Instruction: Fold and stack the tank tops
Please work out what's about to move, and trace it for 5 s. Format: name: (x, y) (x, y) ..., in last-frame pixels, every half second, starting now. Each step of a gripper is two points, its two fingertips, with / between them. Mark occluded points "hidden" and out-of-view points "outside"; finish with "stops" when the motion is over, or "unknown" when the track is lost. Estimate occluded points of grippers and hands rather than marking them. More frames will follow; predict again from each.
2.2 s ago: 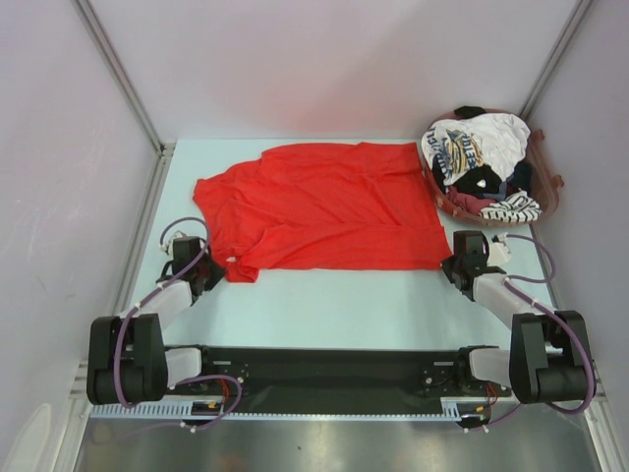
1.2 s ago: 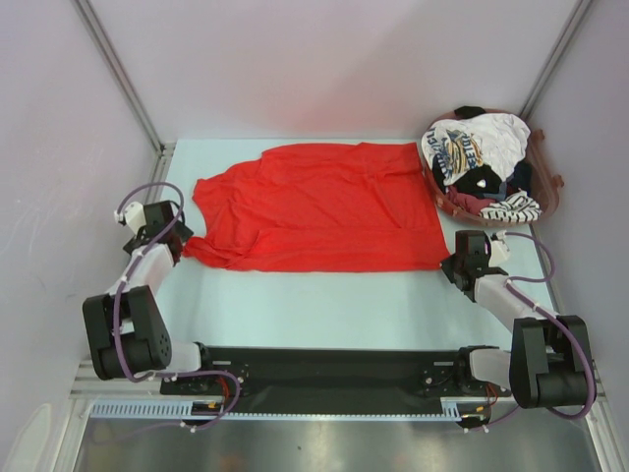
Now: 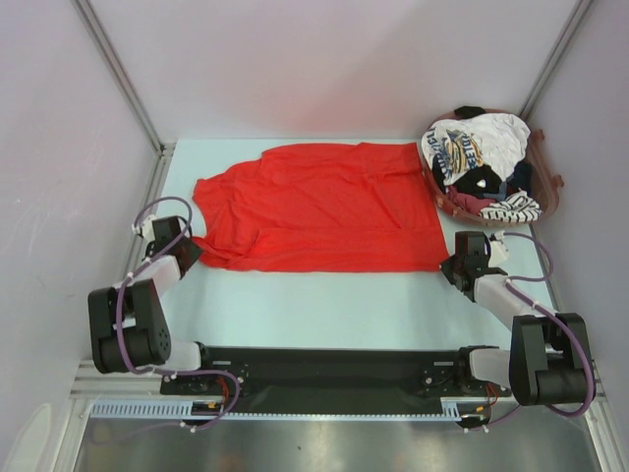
red tank top: (323, 210) (324, 213) (323, 219) (315, 236) (313, 240) stops
robot's left gripper: (188, 260)/(195, 252) (182, 258)/(182, 258) (170, 269)/(170, 269) (143, 297)/(144, 293) (134, 318)/(141, 284) (145, 309)/(152, 280) (141, 296)/(151, 264) (164, 250)/(184, 225) (217, 259)/(240, 243) stops
robot's right gripper: (446, 267)/(446, 267) (447, 269)/(447, 269) (447, 282)/(447, 282) (441, 305)/(441, 305) (442, 305)/(453, 319) (450, 285)/(459, 295) (446, 277)/(453, 284) (433, 259)/(440, 263) (428, 262)/(434, 264) stops

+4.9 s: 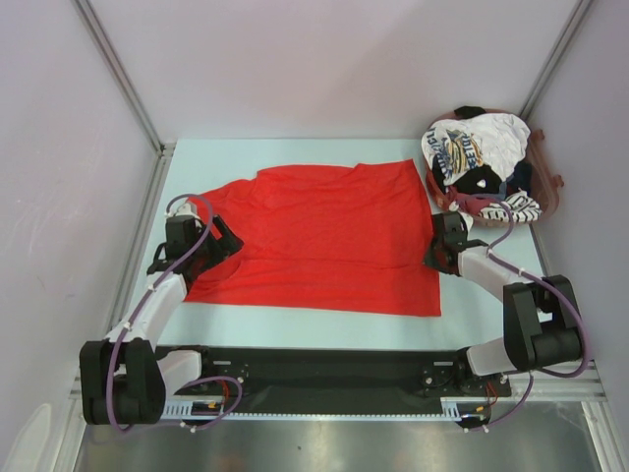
robot's left gripper: (217, 257)/(241, 242) (220, 258)/(245, 243) (228, 261)/(245, 252) (240, 264)/(246, 262) (241, 260)/(241, 260) (237, 249)/(237, 249) (236, 245)/(236, 245) (237, 240)/(237, 240) (237, 239)/(239, 238) (225, 236)/(245, 227) (234, 189)/(253, 180)
robot's right gripper: (429, 261)/(434, 264) (431, 265)/(431, 265) (430, 263)/(430, 263) (430, 264)/(430, 264) (430, 263)/(430, 263) (434, 253)/(434, 253) (434, 242)/(434, 242) (433, 234)/(433, 234) (431, 231)/(431, 231) (429, 222)/(435, 224) (407, 188)/(414, 189)

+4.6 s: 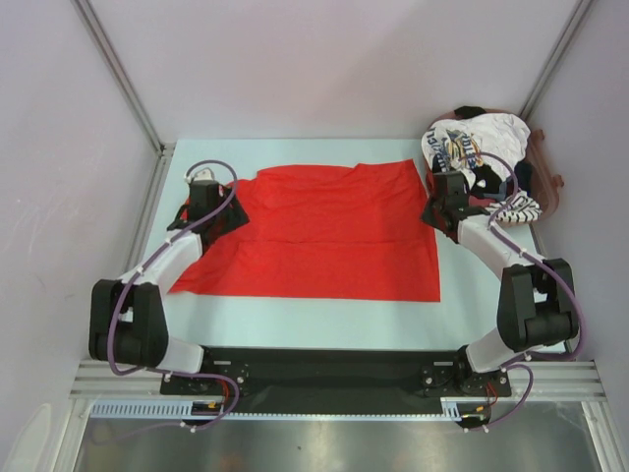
robot's left gripper: (226, 225)/(246, 216) (238, 181)/(257, 173) (234, 189)/(252, 181) (188, 209)/(204, 196) (174, 208)/(189, 193) (184, 207)/(190, 200) (177, 211)/(177, 211) (160, 220)/(160, 220) (153, 225)/(164, 207) (166, 200)/(185, 184) (175, 192)/(196, 178)
robot's right gripper: (425, 215)/(432, 218) (402, 180)/(409, 181) (390, 183)/(396, 183) (387, 190)/(393, 190) (386, 185)/(393, 186) (387, 186)/(393, 187) (388, 186)/(395, 187) (378, 171)/(384, 172) (388, 170)/(395, 171) (391, 169)/(400, 170) (395, 166)/(400, 167)

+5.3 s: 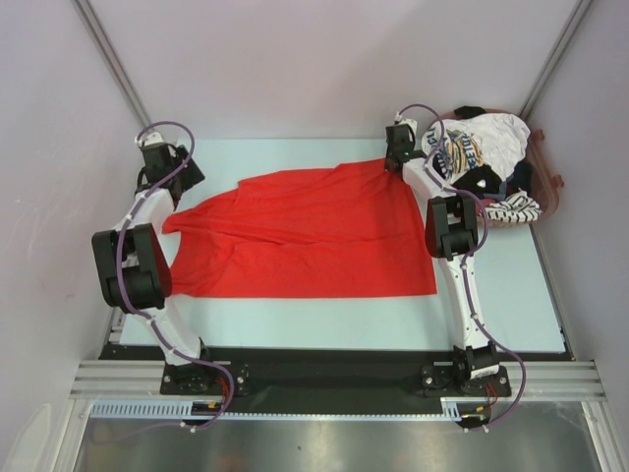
robot's left gripper: (178, 185)/(199, 173) (219, 170)/(235, 164) (230, 183)/(244, 179) (235, 187)/(243, 184) (243, 186)/(243, 186) (242, 184)/(242, 184) (238, 179)/(238, 179) stops
robot's right gripper: (397, 166)/(397, 166) (397, 165)/(397, 165) (396, 165)/(396, 165) (396, 165)/(396, 165) (397, 165)/(397, 165) (401, 161)/(401, 161) (404, 155)/(404, 155) (400, 155)/(402, 156) (399, 159)/(405, 160) (399, 167)/(404, 168) (399, 167)/(403, 167)

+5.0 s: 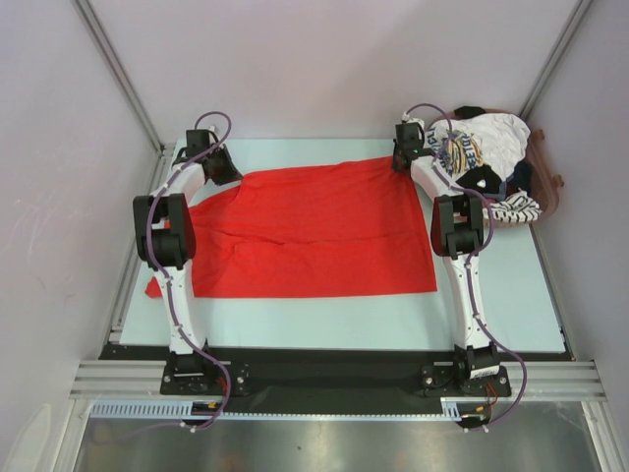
robot's right gripper: (399, 167)/(403, 167) (398, 167)/(400, 167) (402, 163)/(402, 163) (402, 158)/(402, 158) (400, 152)/(400, 152) (402, 158)/(402, 158) (399, 147)/(399, 147) (403, 145)/(403, 145) (412, 159)/(412, 159) stops

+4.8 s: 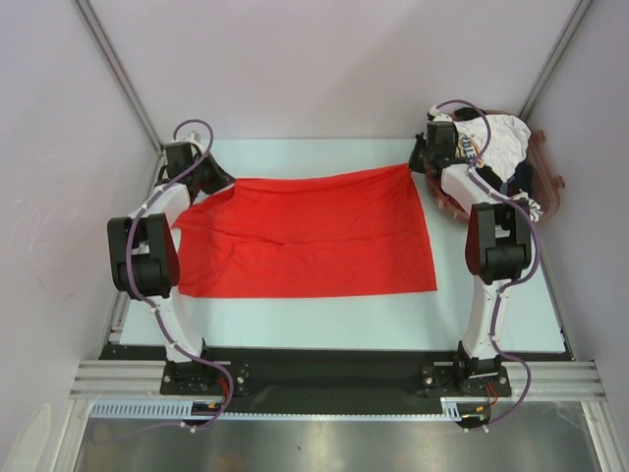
robot's left gripper: (234, 180)/(234, 180) (232, 186)/(232, 186) (231, 187)/(231, 187) (228, 185)/(228, 185) (230, 204)/(230, 204) (230, 225)/(230, 225) (232, 239)/(232, 239) (230, 237)/(230, 237) (226, 232)/(226, 232) (227, 244)/(227, 244) (225, 252)/(225, 252)
robot's right gripper: (412, 162)/(412, 162) (414, 166)/(414, 166) (416, 168)/(416, 168) (419, 169)/(419, 169) (419, 185)/(419, 185) (420, 209)/(420, 209) (422, 224)/(422, 224) (423, 223)/(423, 223) (423, 222)/(423, 222) (423, 231)/(423, 231) (425, 240)/(425, 240)

